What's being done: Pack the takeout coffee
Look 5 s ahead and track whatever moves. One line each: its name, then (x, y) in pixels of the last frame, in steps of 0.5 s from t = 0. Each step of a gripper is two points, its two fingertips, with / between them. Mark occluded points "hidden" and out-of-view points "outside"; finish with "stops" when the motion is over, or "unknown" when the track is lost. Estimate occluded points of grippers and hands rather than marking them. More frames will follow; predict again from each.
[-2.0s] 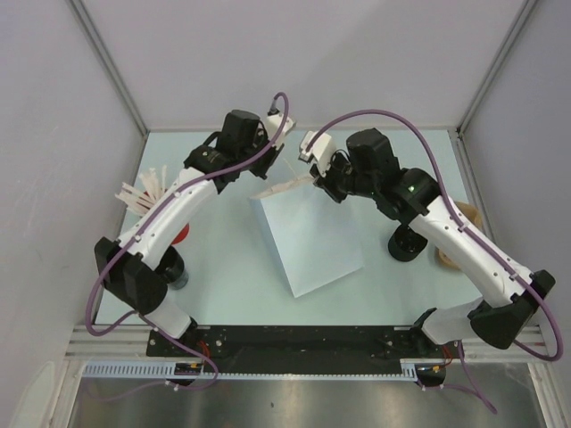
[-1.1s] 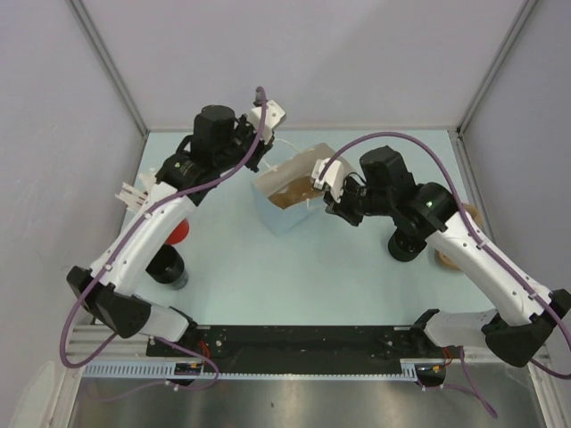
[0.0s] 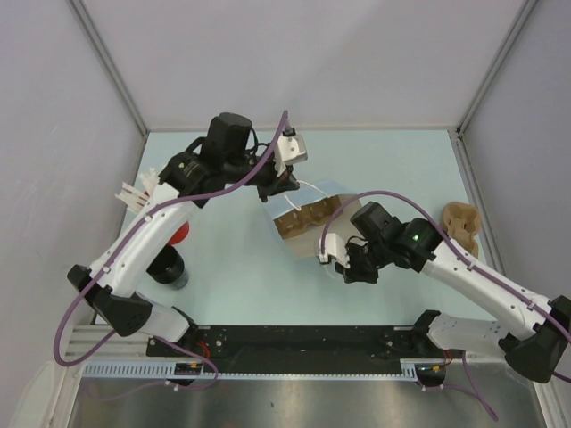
light blue paper bag: (312, 218) (315, 217) (305, 190) (300, 191) (300, 194) (304, 180) (287, 172) (283, 195) (292, 210) (305, 208) (313, 235)
brown pulp cup carrier: (307, 211) (309, 210) (301, 194) (302, 201) (302, 207) hidden (262, 165) (275, 181) (285, 197) (306, 218) hidden
robot's left gripper: (299, 187)/(299, 187) (306, 191)/(306, 191) (299, 140)/(299, 140) (290, 123)/(290, 123) (283, 126)/(283, 126) (281, 125)/(281, 125) (282, 94)/(282, 94) (290, 158)/(290, 158) (293, 177)/(293, 177) (287, 141)/(287, 141) (282, 170)/(282, 170)
robot's right gripper: (346, 280)/(346, 280) (351, 286)/(351, 286) (343, 213)/(343, 213) (342, 157)/(342, 157) (343, 158)/(343, 158) (339, 167)/(339, 167) (336, 177)/(336, 177) (337, 251)/(337, 251) (342, 266)/(342, 266) (341, 180)/(341, 180) (324, 187)/(324, 187)

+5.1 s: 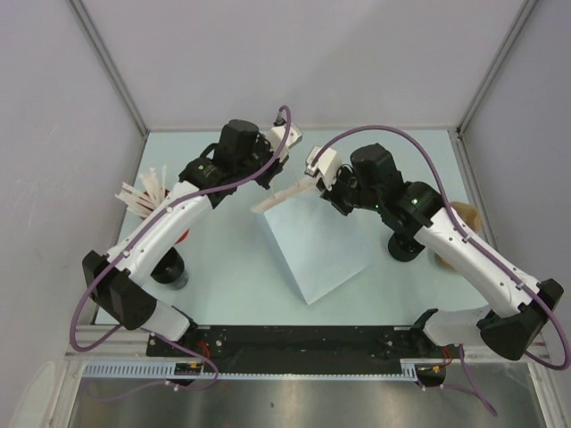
light blue paper bag: (314, 238) (336, 217) (311, 205) (300, 203) (312, 216) (314, 220) (315, 224) (315, 224) (297, 194) (309, 189) (340, 182)
brown pulp cup carrier: hidden hidden hidden (295, 209) (304, 214) (304, 214) (304, 215) (302, 213) (291, 197) hidden (334, 199)
robot's left gripper: (282, 169)/(282, 169) (284, 149)/(284, 149) (283, 142)/(283, 142) (281, 141)/(281, 141) (297, 175)/(297, 175) (306, 191)/(306, 191) (328, 217)/(328, 217) (319, 172)/(319, 172) (282, 134)/(282, 134) (266, 104)/(278, 113) (255, 95)/(281, 113)
robot's right gripper: (323, 194)/(323, 194) (340, 157)/(340, 157) (335, 196)/(335, 196) (334, 209)/(334, 209) (349, 268)/(349, 268) (362, 279)/(362, 279) (368, 282)/(368, 282) (364, 255)/(364, 255) (341, 178)/(341, 178) (339, 142)/(339, 142) (365, 126)/(365, 126)

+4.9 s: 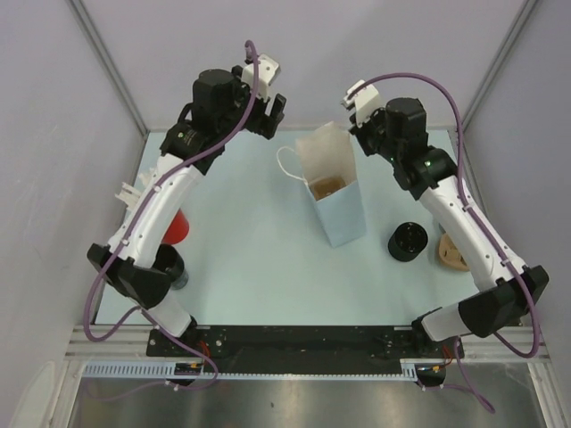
light blue paper bag: (333, 185) (366, 173) (394, 162) (430, 150) (426, 132) (418, 126) (433, 122) (425, 122) (433, 122) (445, 126) (441, 133)
brown pulp cup carrier: (334, 199) hidden hidden (438, 161) hidden hidden hidden hidden hidden hidden hidden
robot's left gripper: (258, 97)/(283, 114) (249, 95)/(276, 113) (250, 98)/(277, 116) (251, 100)/(278, 118) (252, 101)/(278, 119) (252, 106)/(278, 123) (252, 106)/(277, 123) (252, 107)/(278, 124) (253, 108)/(278, 125) (254, 109)/(279, 126) (248, 111)/(274, 128)
robot's right gripper: (358, 128)/(358, 128) (401, 117)/(401, 117) (433, 103)/(433, 103) (479, 101)/(479, 101) (469, 54)/(469, 54) (450, 83)/(450, 83) (465, 45)/(465, 45) (457, 63)/(457, 63) (475, 57)/(475, 57) (472, 61)/(472, 61) (417, 100)/(417, 100)

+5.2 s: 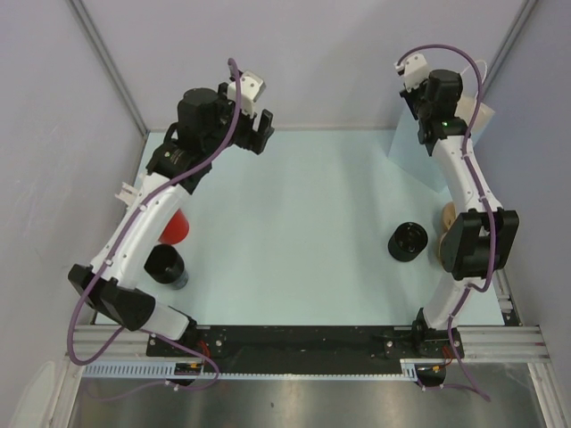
robot's left gripper: (247, 112)/(273, 128) (247, 113)/(272, 130) (242, 112)/(271, 132) (218, 135)/(247, 160) (172, 192)/(203, 215) (168, 239)/(192, 257) (166, 255)/(186, 266) (166, 256)/(178, 262) (171, 256)/(178, 260) stops
robot's right gripper: (421, 96)/(421, 96) (422, 90)/(422, 90) (409, 98)/(434, 86) (393, 101)/(428, 81) (338, 189)/(357, 160) (323, 224)/(335, 195) (322, 229)/(333, 201) (322, 231)/(333, 204) stops

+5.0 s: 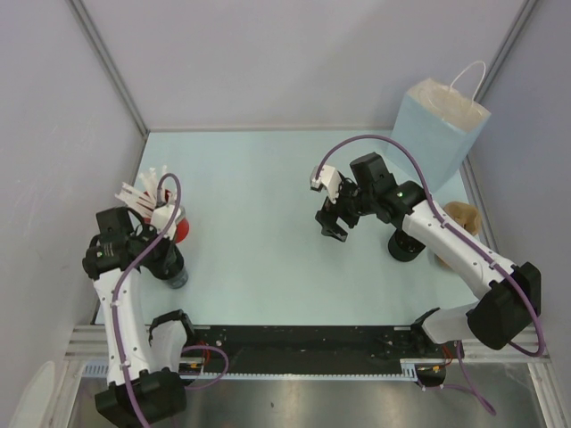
dark translucent cup: (164, 261) (162, 261) (160, 258) (156, 253) (151, 245) (153, 224) (207, 201) (273, 204) (298, 214) (302, 220) (303, 222)
robot's left gripper: (174, 258)/(174, 258) (173, 259)/(173, 259) (172, 257)/(172, 257) (167, 249)/(167, 249) (160, 241)/(160, 241) (153, 221)/(153, 221) (208, 196)/(208, 196) (278, 203)/(278, 203) (306, 212)/(306, 212) (308, 223)/(308, 223) (308, 224)/(308, 224)
robot's right gripper: (322, 233)/(333, 206) (322, 233)/(333, 206) (322, 233)/(333, 206) (322, 233)/(333, 206) (322, 233)/(333, 205) (325, 226)/(338, 199) (362, 191)/(385, 169) (386, 188)/(414, 170) (393, 193)/(422, 178) stops

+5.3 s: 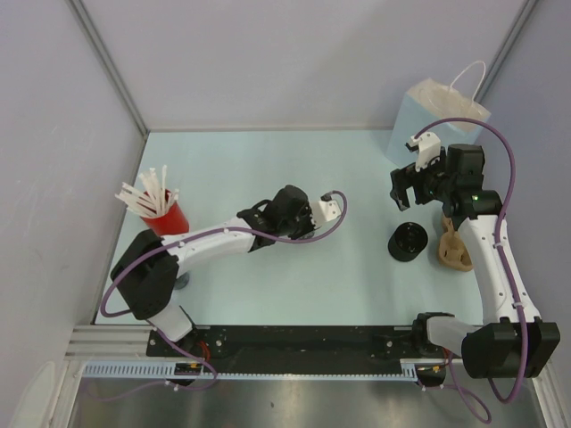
black cup lid: (410, 237) (410, 237) (410, 237) (410, 237) (410, 237) (410, 237) (410, 237) (410, 237) (409, 234) (403, 227) (387, 213)
robot's left gripper: (309, 224)/(309, 226) (308, 223)/(310, 228) (303, 219)/(310, 237) (304, 198)/(315, 226) (261, 160)/(282, 188) (226, 163)/(252, 187) (228, 168)/(254, 192) (229, 168)/(254, 192) (230, 170)/(255, 194) (234, 171)/(258, 196) (266, 164)/(282, 198)
robot's right gripper: (392, 193)/(420, 178) (391, 194)/(419, 179) (391, 194)/(418, 179) (406, 203)/(433, 188) (422, 225)/(447, 210) (416, 235)/(437, 223) (414, 231)/(426, 225) (415, 230)/(422, 226) (418, 228)/(420, 227) (415, 221)/(417, 220) (378, 190)/(380, 189)

